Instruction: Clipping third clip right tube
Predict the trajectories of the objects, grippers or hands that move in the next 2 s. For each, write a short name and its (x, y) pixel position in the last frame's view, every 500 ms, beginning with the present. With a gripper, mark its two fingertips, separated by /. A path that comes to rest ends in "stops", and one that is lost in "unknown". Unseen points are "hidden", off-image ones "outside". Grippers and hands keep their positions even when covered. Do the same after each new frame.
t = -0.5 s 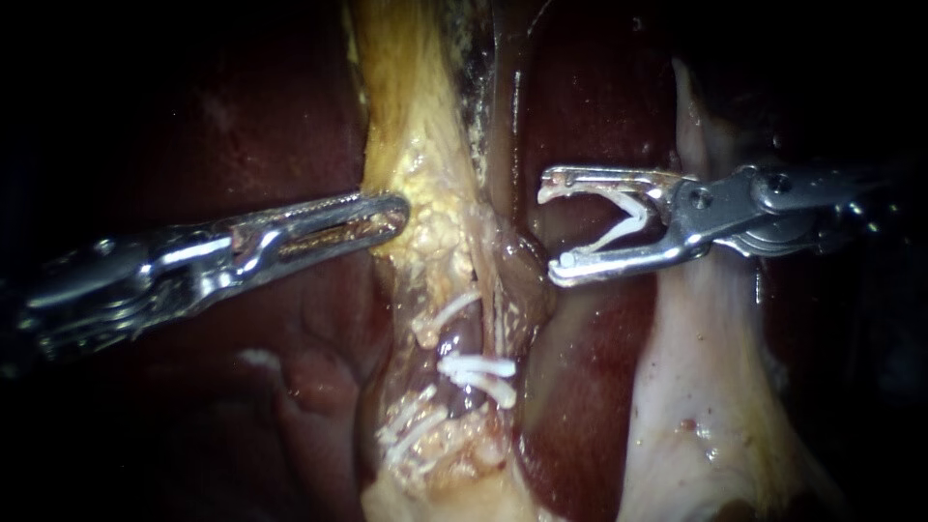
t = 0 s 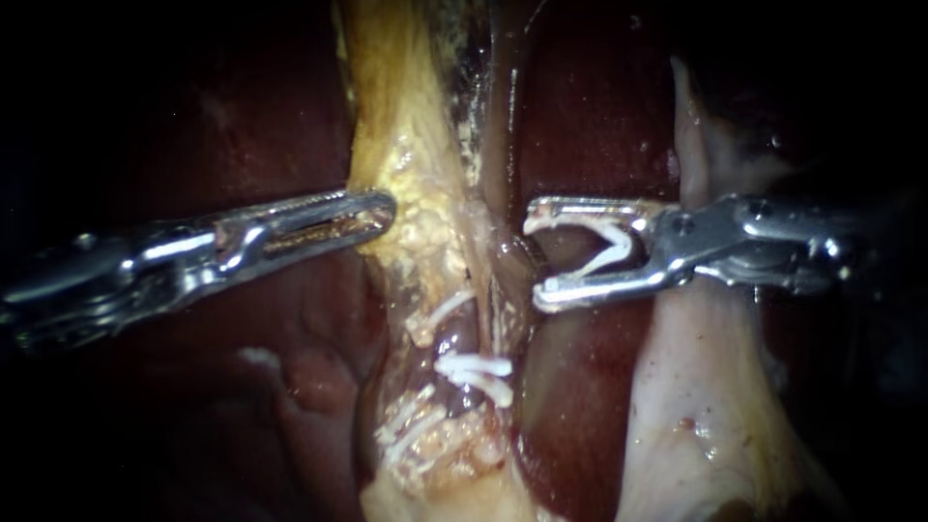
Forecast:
white surgical clip: (583, 255) (492, 338) (492, 325) (476, 327) (461, 328)
yellowish gallbladder tissue: (415, 151) (381, 142) stops
left gripper: (396, 204)/(393, 218) (326, 191)/(323, 206) stops
right gripper: (528, 212)/(536, 300) (448, 309)/(451, 376) (445, 302)/(454, 354) (432, 311)/(436, 347) (420, 321)/(419, 341)

